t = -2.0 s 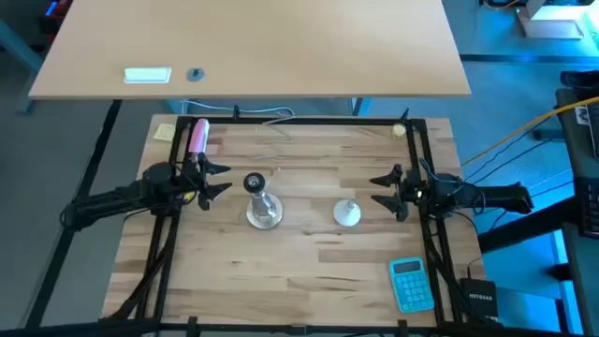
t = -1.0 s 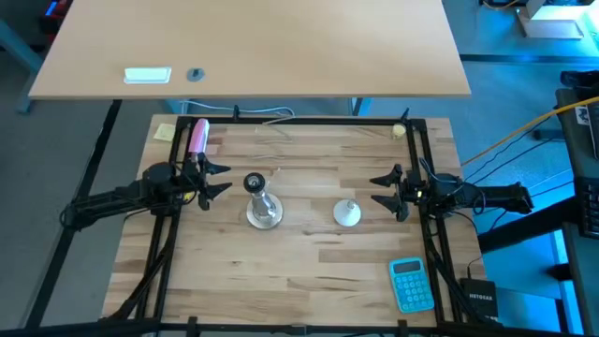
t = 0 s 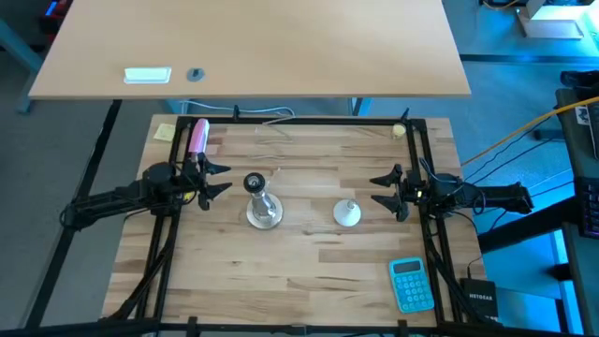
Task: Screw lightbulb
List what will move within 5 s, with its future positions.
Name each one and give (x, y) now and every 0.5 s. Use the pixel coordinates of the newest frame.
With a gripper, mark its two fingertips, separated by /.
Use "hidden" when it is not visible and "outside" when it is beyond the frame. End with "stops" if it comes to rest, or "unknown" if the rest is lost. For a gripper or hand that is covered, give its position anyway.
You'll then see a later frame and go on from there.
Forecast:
robot's left gripper: (231, 171)/(233, 184) (231, 171)/(233, 184) (231, 171)/(233, 184) (231, 171)/(231, 181) (231, 169)/(231, 176) (225, 177)/(219, 187) (235, 205)/(228, 214) (251, 261)/(245, 275) (300, 270)/(297, 289) (332, 248)/(335, 265) (341, 232)/(347, 247)

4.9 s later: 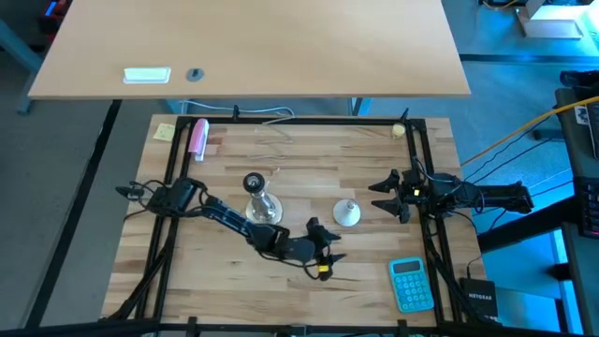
white lightbulb: (347, 213) (347, 213) (347, 213) (347, 213) (346, 214) (344, 215) (342, 216) (341, 217) (340, 217) (339, 217) (337, 225)
robot's left gripper: (341, 237)/(346, 252) (341, 221)/(347, 234) (341, 206)/(348, 220) (341, 202)/(348, 215) (344, 200)/(351, 213) (344, 201)/(351, 213) (345, 200)/(352, 213) (347, 203)/(352, 214) (347, 197)/(354, 210) (342, 206)/(348, 217) (346, 212)/(349, 221)
robot's right gripper: (371, 202)/(369, 190) (369, 203)/(368, 191) (365, 208)/(365, 196) (360, 209)/(363, 196) (353, 211)/(356, 198) (346, 215)/(348, 202) (345, 219)/(345, 206) (346, 220)/(346, 207) (347, 221)/(347, 207) (347, 220)/(347, 207) (350, 229)/(347, 217)

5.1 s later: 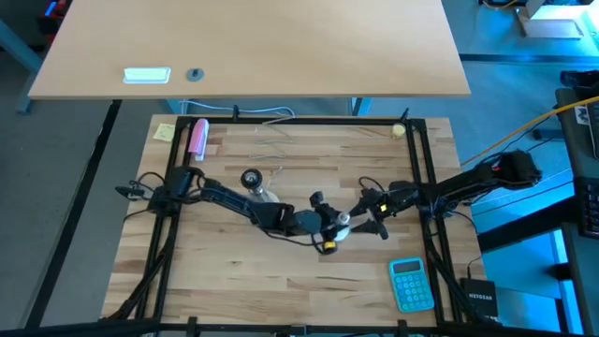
white lightbulb: (337, 227) (321, 232) (309, 228) (307, 225) (308, 222) (306, 222) (307, 219) (306, 217) (302, 218) (296, 220) (292, 220)
robot's left gripper: (344, 214)/(347, 224) (332, 223)/(334, 234) (319, 227)/(320, 236) (317, 228)/(315, 234) (319, 227)/(316, 231) (318, 231)/(315, 235) (319, 227)/(316, 230) (319, 225)/(316, 229) (318, 226)/(314, 229) (317, 226)/(313, 229) (315, 230)/(313, 236)
robot's right gripper: (350, 230)/(345, 218) (346, 249)/(339, 234) (350, 259)/(344, 244) (331, 259)/(328, 251) (318, 251)/(316, 245) (310, 247)/(310, 242) (308, 241)/(310, 236) (307, 236)/(309, 232) stops

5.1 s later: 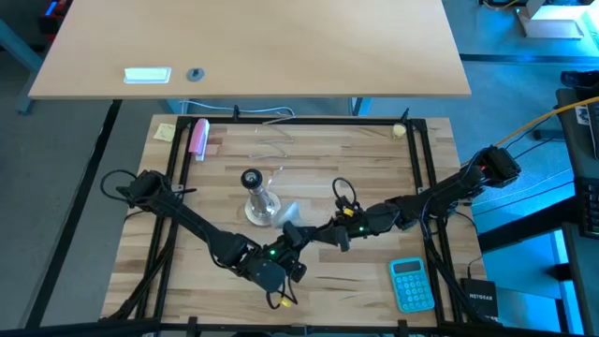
robot's left gripper: (315, 229)/(313, 236) (315, 230)/(312, 235) (313, 222)/(309, 227) (311, 218)/(309, 222) (309, 222)/(307, 226) (309, 222)/(308, 226) (309, 222)/(308, 226) (309, 222)/(308, 226) (309, 222)/(308, 226) (312, 229)/(308, 230) (311, 232)/(308, 233)
robot's right gripper: (308, 234)/(308, 232) (309, 233)/(309, 231) (310, 233)/(310, 231) (310, 234)/(310, 231) (316, 238)/(315, 233) (338, 230)/(334, 217) (341, 248)/(338, 232) (334, 257)/(333, 241) (333, 255)/(332, 241) (315, 254)/(317, 248) (308, 247)/(308, 243)

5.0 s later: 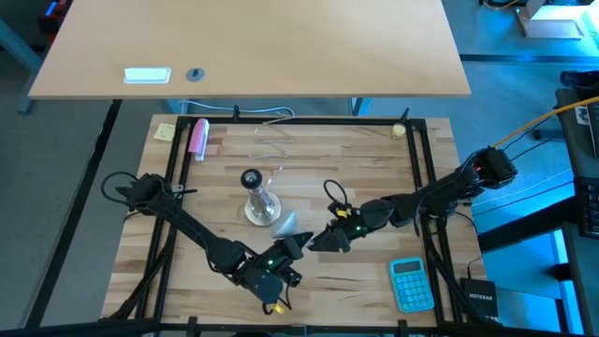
white lightbulb: (290, 228) (292, 225) (294, 222) (294, 224) (293, 227) (289, 218) (299, 195) (304, 189) (294, 193) (293, 213) (291, 214)
robot's left gripper: (311, 232)/(308, 233) (314, 229)/(311, 230) (317, 228)/(313, 231) (315, 231)/(310, 236) (302, 237)/(297, 239) (299, 248)/(294, 249) (296, 258)/(292, 260) (251, 220)/(260, 238) (247, 207)/(258, 221) (258, 239)/(262, 261) (284, 228)/(287, 247)
robot's right gripper: (308, 247)/(308, 243) (307, 244)/(307, 241) (307, 245)/(308, 242) (308, 245)/(308, 243) (308, 245)/(308, 243) (305, 235)/(305, 234) (314, 218)/(312, 215) (319, 211)/(316, 206) (311, 211)/(310, 205) (306, 229)/(304, 222) (303, 233)/(302, 225)

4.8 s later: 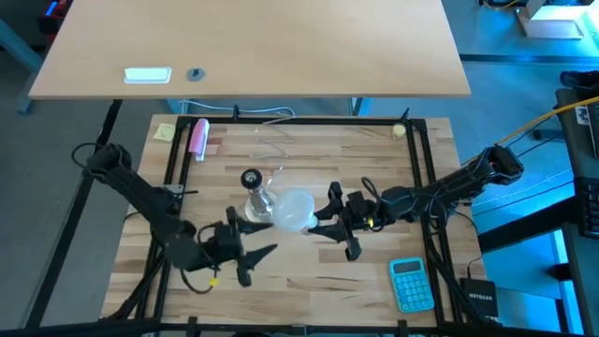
white lightbulb: (295, 211) (286, 218) (286, 218) (277, 222) (268, 227) (254, 212) (233, 170) (231, 151) (235, 164) (233, 172) (228, 167)
robot's left gripper: (273, 227)/(277, 245) (286, 223)/(290, 244) (293, 218)/(298, 238) (298, 217)/(302, 237) (299, 221)/(301, 234) (268, 199)/(275, 210) (251, 160)/(260, 170) (238, 143)/(248, 151) (244, 152)/(253, 159) (237, 165)/(247, 173) (234, 167)/(243, 175)
robot's right gripper: (307, 230)/(305, 222) (296, 234)/(294, 227) (292, 237)/(290, 230) (292, 241)/(290, 234) (292, 245)/(290, 235) (310, 250)/(303, 229) (302, 198)/(307, 181) (293, 188)/(294, 171) (282, 202)/(280, 186) (281, 197)/(279, 182) (278, 178)/(281, 164)

